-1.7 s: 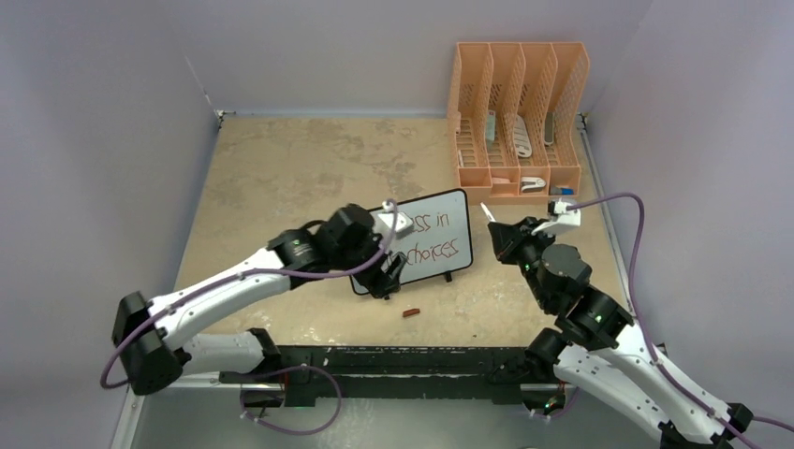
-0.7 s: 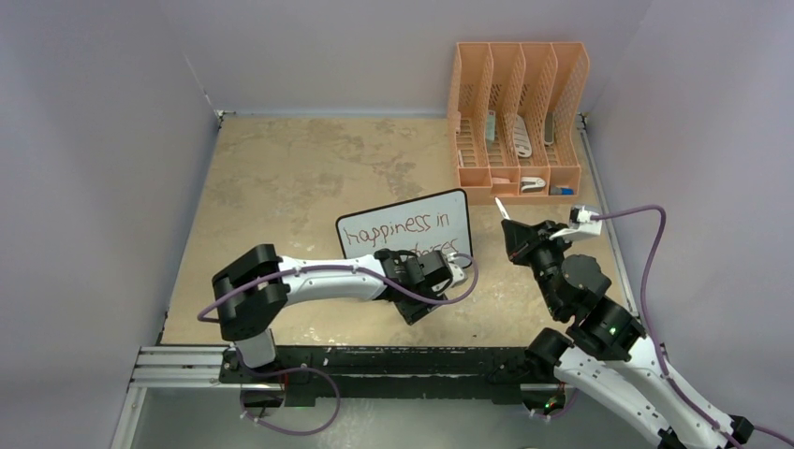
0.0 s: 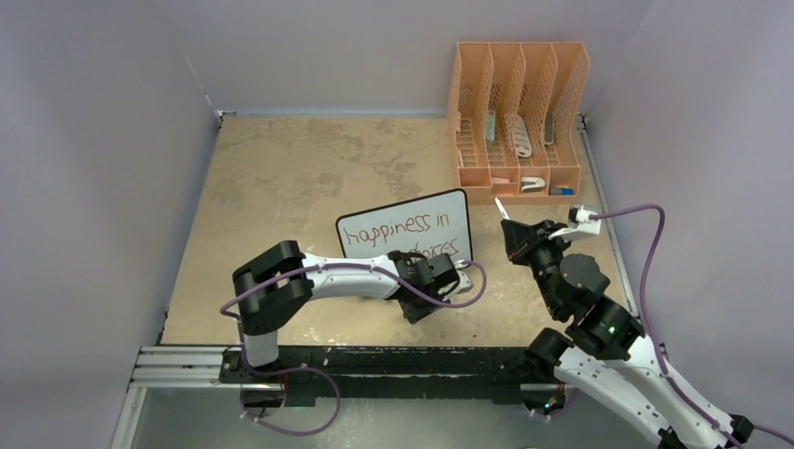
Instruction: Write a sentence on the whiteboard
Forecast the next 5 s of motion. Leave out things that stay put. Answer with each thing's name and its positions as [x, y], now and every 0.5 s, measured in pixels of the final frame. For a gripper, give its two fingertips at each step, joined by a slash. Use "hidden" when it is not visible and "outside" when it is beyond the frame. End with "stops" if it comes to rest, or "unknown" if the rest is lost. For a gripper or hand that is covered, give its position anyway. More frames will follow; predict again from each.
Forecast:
red marker cap: hidden hidden hidden [397, 219] [388, 194] [387, 188] [379, 197] [375, 215] stops
white marker pen: [506, 218] [506, 218] [504, 216] [487, 204] [461, 201] [457, 199] [443, 203] [423, 217] [413, 225] stops
robot's left gripper: [413, 310]/[417, 319] [413, 313]/[415, 316] [424, 286]/[426, 289] [397, 204]/[399, 205] [385, 190]/[386, 188] [386, 178]/[388, 178] [381, 199]/[382, 202] [377, 215]/[377, 219] stops
robot's right gripper: [505, 219]/[508, 220] [506, 219]/[508, 220] [506, 217]/[508, 217] [480, 202]/[483, 201] [453, 202]/[456, 200] [447, 202]/[450, 201] [446, 196]/[448, 195] [417, 222]/[419, 220] [414, 227]/[415, 224] stops

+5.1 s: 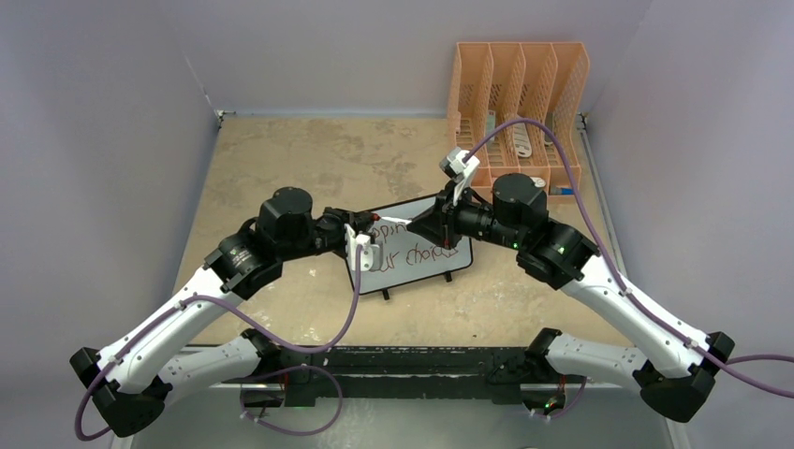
red marker cap: [373, 218] [373, 217] [372, 217] hidden hidden hidden hidden [414, 184] stops
white marker pen: [407, 222] [405, 222] [403, 223] [408, 225] [414, 228] [419, 228] [426, 213] [431, 204] stops
robot's left gripper: [374, 217]/[374, 221] [374, 217]/[375, 221] [375, 218]/[375, 222] [382, 221]/[381, 225] [399, 230]/[398, 231] [383, 184]/[393, 214] [357, 163]/[392, 174] [384, 175]/[410, 173] [405, 179]/[422, 175] [417, 176]/[419, 176] [418, 182]/[420, 180]
robot's right gripper: [410, 223]/[411, 221] [408, 222]/[410, 220] [404, 223]/[406, 221] [401, 225]/[402, 223] [401, 233]/[402, 232] [417, 226]/[419, 224] [428, 210]/[430, 208] stops

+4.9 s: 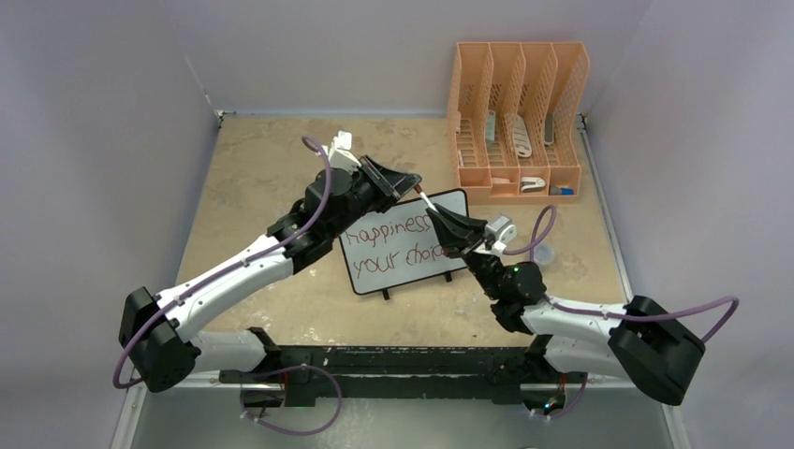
red marker cap: [416, 186] [414, 185] [414, 185] [411, 187] [399, 186] [385, 177] hidden hidden [304, 231] [311, 248] [318, 248]
white marker pen: [431, 205] [429, 203] [429, 203] [426, 205] [416, 204] [396, 196] [343, 187] [303, 203] [303, 255] [308, 272] [315, 272]
robot's left gripper: [418, 181]/[420, 180] [417, 181]/[419, 180] [419, 180]/[420, 179] [415, 185]/[417, 184] [402, 185]/[404, 184] [374, 160]/[376, 160] [328, 129]/[332, 129] [302, 173]/[305, 173] [306, 230]/[309, 230] [303, 247]/[316, 247] [283, 211]/[310, 210]
robot's right gripper: [431, 204]/[433, 202] [428, 202]/[431, 200] [429, 199]/[432, 197] [427, 201]/[429, 199] [422, 208]/[433, 198] [420, 209]/[449, 185] [431, 218]/[463, 194] [457, 211]/[493, 196] [466, 210]/[502, 197] [462, 210]/[499, 199] [479, 200]/[519, 199]

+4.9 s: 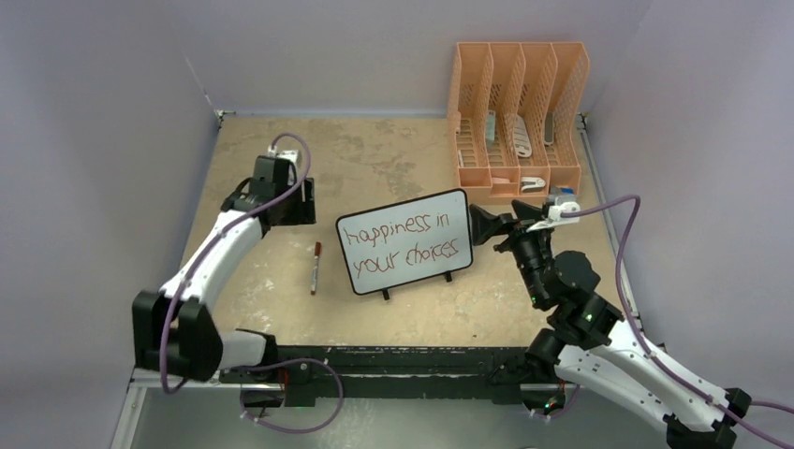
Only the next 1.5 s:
robot's left gripper: [288, 217]/[313, 216] [253, 207]/[292, 205] [234, 220]/[275, 218] [239, 221]/[279, 219]
robot's right gripper: [473, 203]/[512, 199] [526, 189]/[567, 199] [545, 199]/[586, 211] [545, 200]/[586, 212]

